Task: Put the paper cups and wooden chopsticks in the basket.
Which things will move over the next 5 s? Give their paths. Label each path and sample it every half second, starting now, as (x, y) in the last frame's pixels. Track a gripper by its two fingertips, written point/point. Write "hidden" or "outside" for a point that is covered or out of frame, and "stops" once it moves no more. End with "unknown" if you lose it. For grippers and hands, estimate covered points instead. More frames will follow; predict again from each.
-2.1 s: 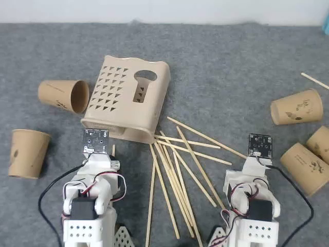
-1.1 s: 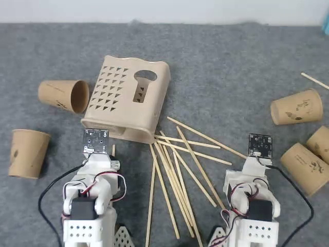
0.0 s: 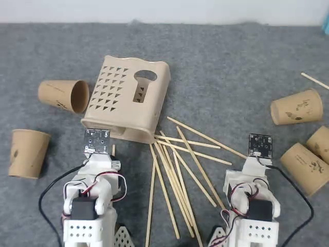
beige plastic basket: (129, 99) (129, 99) (129, 99) (129, 99) (129, 96) (128, 93) (126, 88) (123, 78) (139, 79) (153, 92) (147, 89)
left gripper: (99, 157)/(103, 157) (101, 149)/(110, 150) (102, 141)/(117, 142) (120, 134)/(146, 137) (133, 127)/(161, 132) (136, 119)/(164, 121) (139, 110)/(163, 109) (143, 100)/(150, 98) (146, 94)/(153, 92) (156, 111)/(163, 109) (142, 115)/(148, 113)
right gripper: (244, 174)/(249, 175) (250, 175)/(255, 177) (257, 176)/(262, 178) (259, 177)/(263, 179) (259, 177)/(264, 178) (260, 177)/(265, 178) (261, 177)/(266, 178) stops

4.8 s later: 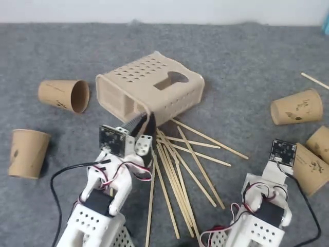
beige plastic basket: (150, 90) (143, 87) (134, 78) (133, 79) (132, 79) (132, 79) (131, 77) (131, 73) (137, 61) (137, 43) (127, 33)
wooden chopstick: (201, 168) (201, 168) (201, 168) (201, 168) (201, 168) (201, 168) (201, 168) (201, 168) (204, 165) (210, 161) (210, 161)
wooden chopstick: (155, 125) (155, 125) (155, 125) (155, 125) (155, 125) (155, 125) (155, 125) (155, 125) (167, 112) (185, 90) (186, 88)
left gripper: (147, 113)/(153, 112) (135, 117)/(141, 115) (127, 107)/(134, 108) (128, 106)/(147, 109) (138, 93)/(164, 98) (155, 70)/(181, 77) (159, 63)/(185, 68) (162, 62)/(181, 61) (171, 58)/(179, 58) (168, 36)/(176, 35) (148, 12)/(155, 9)

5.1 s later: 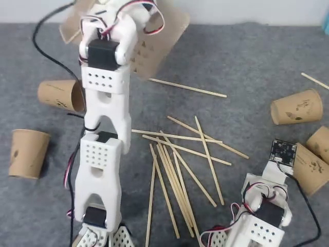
beige plastic basket: (125, 31) (107, 29) (99, 30) (106, 35) (69, 42) (77, 46) (101, 45) (117, 40) (125, 36) (136, 47) (145, 74)
wooden chopstick: (186, 87) (186, 87) (186, 87) (186, 87) (186, 87) (186, 87) (186, 87) (186, 87) (186, 87) (186, 91) (188, 108)
left gripper: (144, 8)/(151, 4) (132, 5)/(139, 2) (138, 7)/(146, 6) (153, 13)/(162, 12) (109, 7)/(122, 3) (119, 29)/(131, 25) (146, 38)/(154, 36) (156, 30)/(163, 27) (159, 27)/(166, 24) (169, 43)/(176, 41) (181, 73)/(189, 72)

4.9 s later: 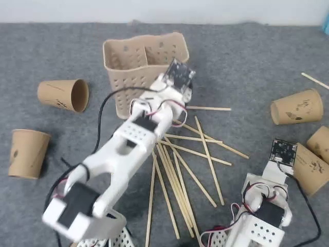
beige plastic basket: (146, 75) (142, 69) (142, 67) (142, 65) (140, 64) (137, 66) stops
left gripper: (181, 73)/(189, 73) (181, 73)/(189, 70) (179, 71)/(187, 70) (176, 70)/(184, 70) (168, 69)/(186, 75) (158, 71)/(186, 83) (151, 83)/(179, 97) (133, 89)/(162, 100) (116, 75)/(146, 80) (88, 50)/(119, 48) (90, 55)/(115, 52)

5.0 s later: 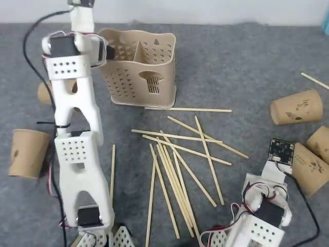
beige plastic basket: (136, 67) (142, 65) (147, 65) (146, 67) (144, 69) stops
left gripper: (90, 55)/(115, 52) (103, 45)/(114, 43) (111, 47)/(121, 44) (107, 49)/(121, 47) (103, 51)/(121, 49) (91, 42)/(111, 39) (80, 51)/(104, 48) (77, 99)/(100, 95) (82, 142)/(105, 139) (83, 151)/(103, 148) (82, 152)/(98, 150)
right gripper: (263, 178)/(267, 179) (263, 178)/(267, 179) (263, 178)/(267, 179) (263, 178)/(267, 179) (263, 178)/(267, 179) (263, 178)/(267, 179) (263, 178)/(267, 179) (262, 168)/(269, 170) (257, 156)/(263, 158) (246, 140)/(252, 141) (235, 123)/(240, 123)

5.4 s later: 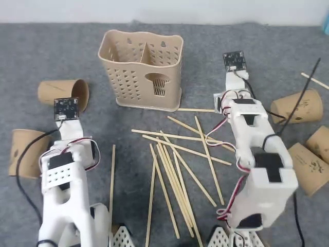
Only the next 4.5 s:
beige plastic basket: (142, 70) (142, 72) (140, 74) (139, 75) (139, 75) (138, 76) (137, 77) (137, 77) (127, 80) (123, 81)
wooden chopstick: (208, 138) (208, 138) (206, 143) (205, 146) (205, 146) (199, 155) (194, 162) (194, 162) (191, 169) (190, 170)
wooden chopstick: (210, 161) (210, 161) (207, 163) (205, 165) (205, 165) (197, 172) (190, 178) (189, 180) (189, 180) (185, 183)
wooden chopstick: (177, 136) (177, 136) (175, 139) (173, 140) (173, 140) (169, 145) (167, 148) (168, 148) (166, 149) (161, 155)
wooden chopstick: (187, 150) (187, 150) (187, 150) (187, 150) (187, 150) (180, 157) (178, 161) (180, 160) (177, 162) (172, 166)
wooden chopstick: (188, 169) (188, 169) (188, 169) (188, 169) (188, 169) (187, 169) (187, 169) (187, 169) (183, 172) (179, 177)
wooden chopstick: (188, 109) (187, 115) (187, 122) (188, 126) (188, 126) (183, 127) (180, 127) (180, 127) (163, 136) (161, 137)
right gripper: (225, 109)/(230, 109) (220, 125)/(225, 124) (220, 137)/(225, 136) (214, 139)/(219, 139) (202, 135)/(207, 135) (191, 144)/(196, 143) (192, 139)/(197, 138) (196, 133)/(201, 132) (174, 145)/(179, 143) (191, 125)/(196, 124)

